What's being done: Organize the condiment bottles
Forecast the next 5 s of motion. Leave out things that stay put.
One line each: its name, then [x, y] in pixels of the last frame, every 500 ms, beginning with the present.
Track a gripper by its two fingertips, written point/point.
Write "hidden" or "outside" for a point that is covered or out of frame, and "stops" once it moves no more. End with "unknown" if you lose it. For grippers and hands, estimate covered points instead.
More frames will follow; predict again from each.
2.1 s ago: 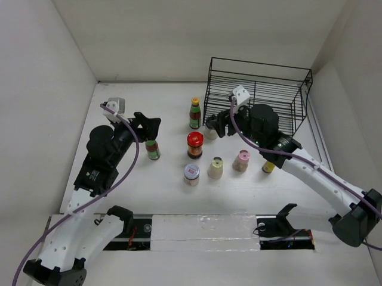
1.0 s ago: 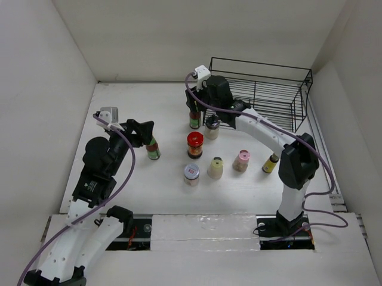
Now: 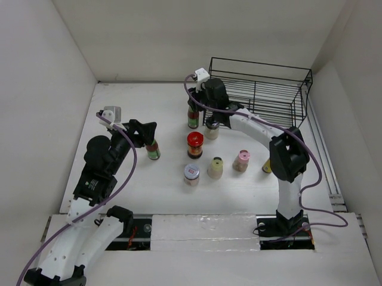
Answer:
green-label sauce bottle: [193, 113] [193, 104] [205, 44] [228, 33] [227, 39] [227, 45] [225, 50] [224, 59] [224, 66] stops
right gripper: [190, 98]/[194, 109] [190, 88]/[195, 101] [206, 24]/[214, 41] [228, 7]/[234, 25] [226, 14]/[232, 31] [224, 20]/[230, 37] [222, 28]/[227, 43] [221, 39]/[226, 53] [221, 45]/[225, 59] [233, 53]/[236, 68] [261, 140]/[270, 147]

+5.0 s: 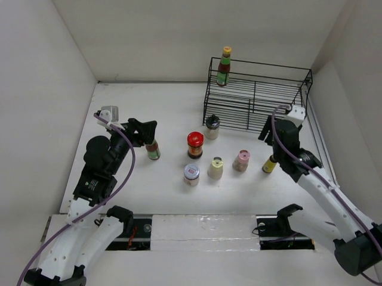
small yellow-label bottle: [271, 163] [271, 163] [267, 136] [259, 58] [243, 56] [242, 66] [241, 71] stops
right gripper: [260, 138]/[270, 145] [266, 157]/[276, 163] [266, 128]/[271, 136] [262, 45]/[260, 61] [244, 41]/[245, 56] [242, 51]/[244, 65] [241, 55]/[244, 69] [238, 62]/[242, 74] [212, 110]/[221, 124] [191, 134]/[200, 149] [187, 133]/[197, 150]

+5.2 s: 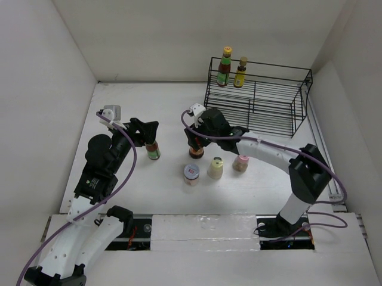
red-lid sauce jar: [196, 145] [241, 84] [268, 59] [266, 62] [262, 66] [260, 76] stops
green-label sauce bottle: [152, 146] [152, 146] [152, 146] [152, 146] [152, 146] [152, 146] [152, 146] [152, 146] [152, 146] [152, 146] [164, 125]
left gripper: [158, 123]/[153, 142] [158, 123]/[153, 143] [158, 123]/[153, 143] [158, 123]/[153, 143] [158, 123]/[153, 143] [158, 123]/[153, 143] [155, 122]/[151, 143] [143, 122]/[141, 143] [133, 121]/[134, 144] stops
right gripper: [186, 132]/[196, 149] [236, 72]/[240, 89] [264, 46]/[268, 60] [262, 48]/[267, 62] [257, 53]/[263, 66] [254, 64]/[262, 75] [258, 52]/[265, 67] [207, 99]/[216, 111] [156, 143]/[169, 152] [144, 137]/[157, 146] [157, 115]/[171, 125]

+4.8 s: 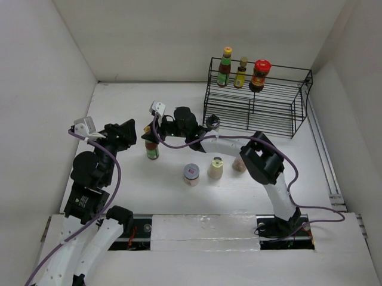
green-label sauce bottle: [151, 144] [185, 92] [276, 49] [292, 57] [290, 62] [284, 75] stops
left gripper: [134, 120]/[135, 142] [135, 120]/[136, 142] [139, 120]/[140, 142] [140, 120]/[140, 143] [141, 120]/[141, 143] stops
right gripper: [143, 135]/[156, 142] [182, 81]/[197, 96] [278, 30]/[284, 49] [295, 37]/[298, 52] [292, 43]/[295, 58] [285, 56]/[290, 70] [279, 60]/[292, 68] [234, 84]/[242, 101] [208, 118]/[214, 131] [204, 121]/[210, 132] [202, 123]/[208, 135]

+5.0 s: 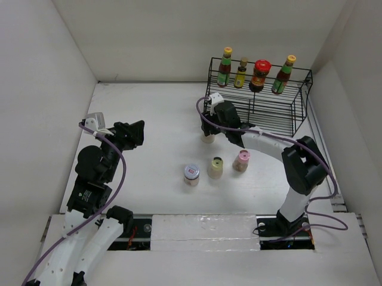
black-lid shaker: [208, 131] [220, 80] [219, 85] [220, 89] stops
white-lid jar: [191, 175] [191, 175] [191, 175] [191, 175] [191, 175] [191, 175] [194, 162] [200, 128] [243, 90] stops
right gripper: [202, 123]/[208, 135] [218, 74]/[224, 91] [217, 79]/[222, 93] [215, 84]/[222, 99] [213, 109]/[224, 127] [190, 166]/[203, 183] [187, 158]/[201, 175] [196, 125]/[206, 145] [240, 86]/[244, 104] [240, 87]/[245, 101] [238, 84]/[248, 96]

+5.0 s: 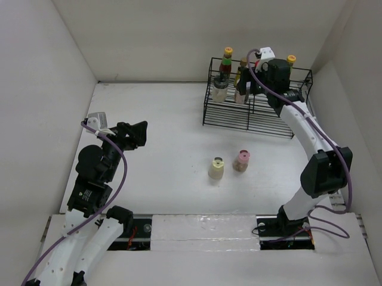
yellow-lid shaker: [216, 169] [216, 169] [216, 169] [218, 166] [260, 90] [264, 96] stops
pink-lid shaker: [241, 161] [241, 161] [241, 161] [241, 161] [241, 161] [241, 161] [241, 161] [241, 161] [242, 159] [276, 105] [288, 95]
right gripper: [238, 84]/[248, 95] [216, 124]/[224, 138] [208, 157]/[217, 170] [211, 156]/[220, 167] [258, 84]/[262, 101] [260, 87]/[266, 100] [257, 93]/[270, 99] [240, 144]/[254, 148] [238, 159]/[248, 163] [273, 103]/[276, 115] [285, 87]/[287, 102]

